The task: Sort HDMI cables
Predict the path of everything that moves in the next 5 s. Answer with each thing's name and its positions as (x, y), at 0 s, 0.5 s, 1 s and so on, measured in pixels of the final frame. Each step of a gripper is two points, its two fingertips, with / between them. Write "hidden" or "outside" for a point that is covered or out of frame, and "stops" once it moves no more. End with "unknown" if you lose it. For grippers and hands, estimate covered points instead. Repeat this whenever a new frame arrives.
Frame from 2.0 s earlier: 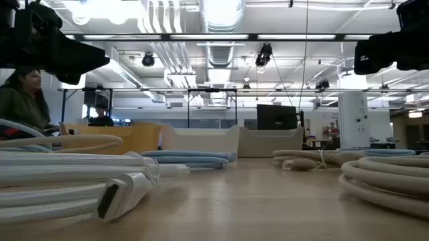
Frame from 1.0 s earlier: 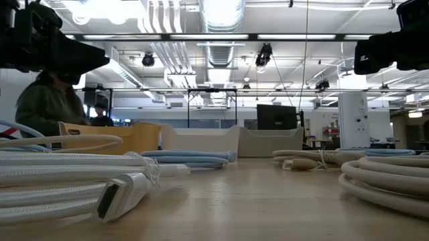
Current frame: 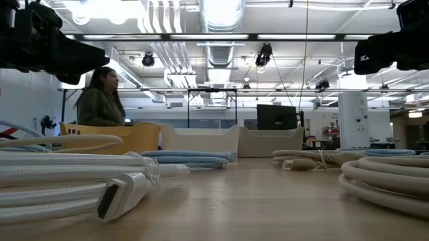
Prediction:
blue coiled HDMI cable: (9, 141) (9, 141) (9, 141) (9, 141) (9, 141) (9, 141) (9, 141) (9, 141) (10, 141) (17, 135) (64, 99)
blue coiled HDMI cable: (186, 159) (186, 159) (186, 159) (186, 159) (186, 159) (186, 159) (186, 159) (186, 159) (186, 159) (192, 159) (200, 159)
beige coiled HDMI cable: (57, 150) (57, 150) (57, 150) (57, 150) (57, 150) (57, 150) (57, 150) (57, 150) (58, 150) (69, 151) (81, 151)
robot's left gripper: (106, 66)/(103, 61) (106, 66)/(103, 61) (106, 66)/(103, 61) (106, 66)/(103, 61) (107, 64)/(104, 59) (107, 62)/(104, 56) (99, 54)/(96, 48) (60, 105)/(53, 103) (38, 144)/(27, 149) (33, 158)/(28, 161) (84, 105)/(84, 106)
robot's right gripper: (368, 43)/(359, 46) (368, 43)/(359, 46) (368, 43)/(359, 46) (368, 43)/(359, 46) (367, 35)/(359, 40) outside (327, 11)/(319, 19) (289, 23)/(284, 32) (272, 42)/(267, 48) (270, 36)/(266, 43) (270, 37)/(265, 44)

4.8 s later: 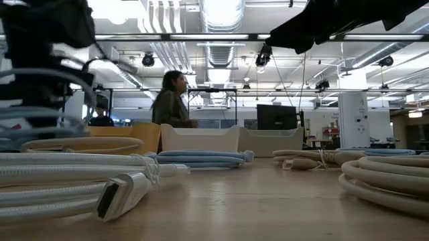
blue coiled HDMI cable: (35, 115) (107, 74) (115, 110) (112, 131) (119, 123) (121, 125) (109, 135) stops
blue coiled HDMI cable: (200, 159) (200, 159) (200, 159) (200, 159) (200, 159) (200, 159) (200, 159) (200, 159) (199, 159) (198, 159) (179, 114)
robot's left gripper: (53, 136)/(52, 137) (118, 73)/(119, 75) (115, 106)/(117, 108) (109, 121)/(111, 127) (113, 103)/(118, 112) (107, 109)/(112, 116) (115, 104)/(119, 110) (188, 88)/(191, 83) (192, 138)/(196, 140) (188, 165)/(192, 168) (201, 116)/(202, 115)
robot's right gripper: (270, 37)/(266, 44) (270, 37)/(265, 43) (267, 29)/(263, 34) (267, 30)/(262, 35) (263, 47)/(259, 52) stops

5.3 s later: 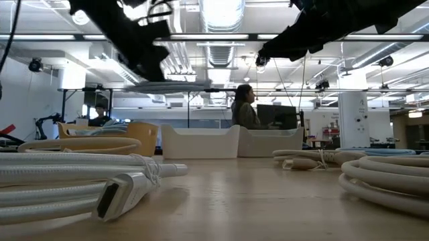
blue coiled HDMI cable: (168, 87) (123, 102) (104, 125) (106, 127) stops
blue coiled HDMI cable: (375, 155) (375, 155) (375, 155) (375, 155) (375, 155) (375, 155) (375, 155) (370, 154) (338, 139) (266, 94) (217, 90)
robot's left gripper: (165, 86)/(166, 86) (120, 91)/(121, 92) (111, 115)/(112, 116) (116, 111)/(122, 118) (133, 95)/(140, 101) (136, 96)/(143, 101) (136, 97)/(144, 102) (137, 97)/(144, 101) (161, 98)/(168, 96) (183, 78)/(190, 70) (183, 80)/(190, 70)
robot's right gripper: (264, 50)/(259, 56) (264, 51)/(260, 56) (264, 51)/(259, 55) (262, 53)/(258, 57) (271, 81)/(271, 83) (330, 133)/(336, 133) (358, 148)/(368, 146) (361, 163)/(369, 161) (327, 142)/(327, 141) (279, 103)/(277, 102) (224, 107)/(223, 105)

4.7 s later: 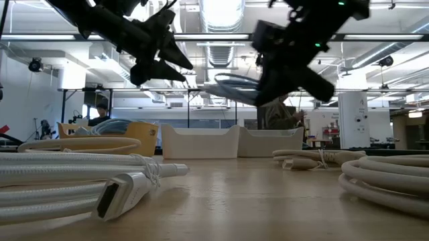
blue coiled HDMI cable: (241, 90) (200, 89) (195, 84) (194, 82) (149, 76) (115, 108) (104, 117) (101, 121) stops
robot's left gripper: (184, 79)/(191, 69) (179, 86)/(186, 77) (179, 89)/(184, 82) (180, 86)/(181, 85) (131, 73)/(132, 72) (98, 100)/(99, 100) (84, 116)/(87, 117) (86, 109)/(95, 112) (101, 83)/(110, 84) (110, 88)/(118, 89) (112, 89)/(120, 89)
robot's right gripper: (254, 104)/(253, 102) (218, 105)/(216, 103) (211, 97)/(209, 95) (212, 100)/(209, 91) (216, 101)/(214, 92) (216, 101)/(214, 93) (216, 101)/(214, 93) (216, 102)/(214, 94) (214, 105)/(213, 99) (254, 118)/(250, 112) (306, 139)/(300, 135)

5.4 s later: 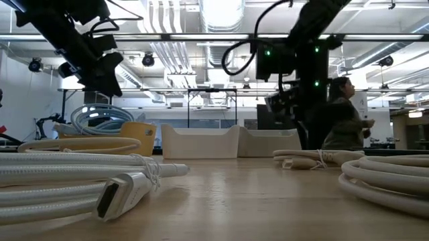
beige coiled HDMI cable: (318, 159) (326, 159) (284, 139) (224, 93) (200, 100) (196, 107) (200, 107) (205, 123) (206, 135) stops
robot's left gripper: (111, 93)/(119, 93) (113, 93)/(121, 93) (113, 93)/(121, 93) (113, 93)/(121, 93) (113, 93)/(121, 93) (112, 95)/(120, 95) (113, 95)/(120, 95) (115, 98)/(122, 98) (121, 98)/(128, 96) (138, 96)/(138, 90) (141, 126)/(137, 126)
robot's right gripper: (312, 156)/(307, 153) (308, 162)/(305, 161) (272, 138)/(271, 137) (225, 88)/(226, 87) (200, 79)/(202, 78) (209, 115)/(211, 113) (210, 95)/(212, 94) (214, 121)/(216, 120) (214, 122)/(218, 118) (206, 104)/(210, 101) (229, 75)/(232, 74)

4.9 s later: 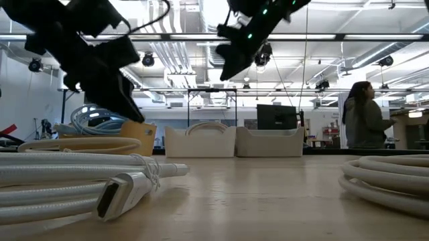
beige coiled HDMI cable: (80, 151) (80, 151) (83, 150) (107, 142) (160, 118) (188, 102) (205, 119) (206, 125) (202, 128) stops
robot's left gripper: (143, 117)/(140, 116) (128, 139)/(122, 140) (120, 149)/(113, 150) (124, 168)/(122, 170) (180, 101)/(180, 101) (180, 79)/(181, 79) (196, 111)/(196, 112) (197, 118)/(198, 120) (186, 116)/(191, 123) (191, 98)/(198, 108) (192, 74)/(193, 68)
robot's right gripper: (222, 80)/(226, 79) (248, 75)/(249, 76) (273, 97)/(274, 99) (268, 90)/(269, 92) (268, 89)/(268, 91) (268, 89)/(268, 90) (262, 77)/(262, 79) (262, 79)/(263, 80) (265, 82)/(265, 83) (269, 80)/(268, 84) (272, 77)/(271, 81)

